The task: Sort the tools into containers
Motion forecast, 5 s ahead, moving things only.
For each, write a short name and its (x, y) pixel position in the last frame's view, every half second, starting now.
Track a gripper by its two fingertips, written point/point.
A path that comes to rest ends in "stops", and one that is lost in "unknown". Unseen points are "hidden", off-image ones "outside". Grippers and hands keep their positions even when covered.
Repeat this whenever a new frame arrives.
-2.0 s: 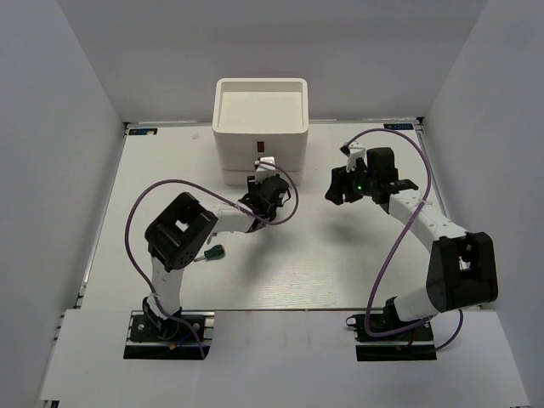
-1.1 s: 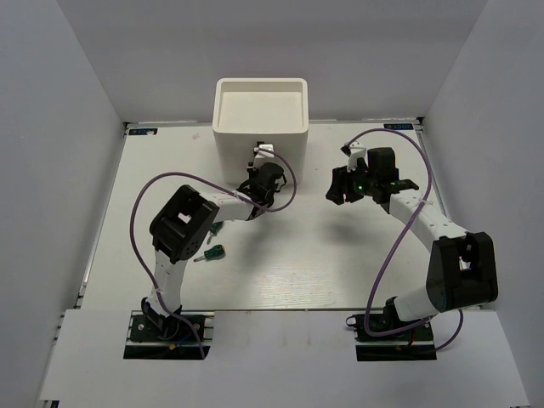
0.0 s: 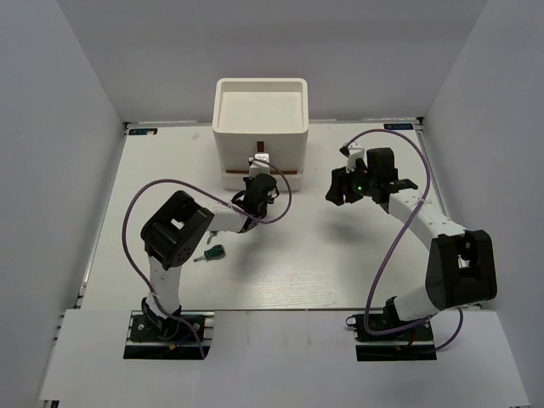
green stubby screwdriver: (215, 230) (215, 230) hidden (215, 230) (215, 230) (218, 215) (226, 187) (234, 175) (241, 172) (243, 177) (243, 178)
robot's left gripper: (261, 184)/(261, 184) (251, 196)/(268, 196) (234, 185)/(235, 185) (201, 218)/(223, 217) (208, 225)/(225, 225) (213, 223)/(221, 223) (226, 178)/(230, 172) (234, 172)/(235, 165) (240, 174)/(242, 167) (242, 180)/(244, 173) (243, 183)/(245, 172)
robot's right gripper: (327, 197)/(339, 191) (323, 198)/(335, 191) (308, 215)/(308, 215) (274, 251)/(264, 230) (269, 257)/(260, 236) (273, 258)/(266, 237) (288, 240)/(288, 240) (303, 242)/(303, 242) (304, 237)/(304, 237) stops

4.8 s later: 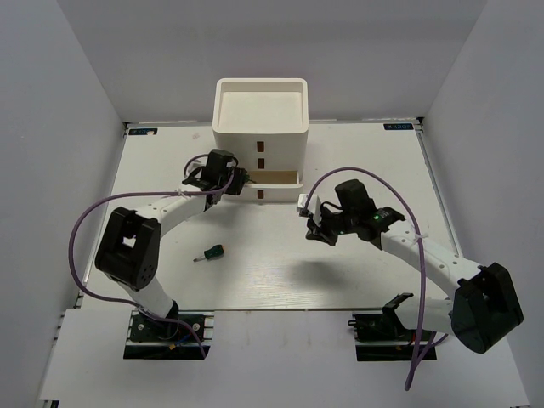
robot's left gripper: (243, 181)/(245, 172) (245, 179)/(246, 171) (213, 190)/(223, 179) (172, 255)/(187, 238) (163, 268)/(178, 250) (162, 269)/(177, 251) (175, 262)/(189, 245) (180, 256)/(195, 240) stops
robot's right gripper: (306, 236)/(306, 236) (307, 237)/(307, 237) (290, 256)/(286, 231) (227, 247)/(219, 226) (222, 266)/(213, 247) (218, 257)/(215, 247) (255, 194)/(256, 183) (281, 186)/(283, 175) (282, 186)/(283, 176) (280, 185)/(282, 171) (273, 198)/(273, 198)

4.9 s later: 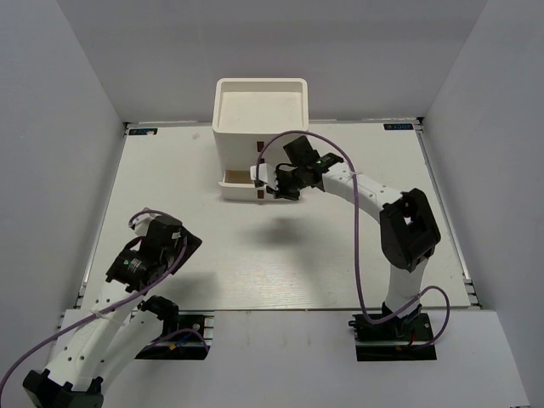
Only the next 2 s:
robot's left gripper: (184, 256)/(199, 240) (184, 256)/(199, 240) (185, 256)/(200, 240) (185, 255)/(200, 240) (190, 247)/(207, 233)
robot's right gripper: (274, 197)/(274, 197) (270, 189)/(270, 189) (273, 181)/(273, 181) (276, 177)/(276, 177) (277, 213)/(281, 191)

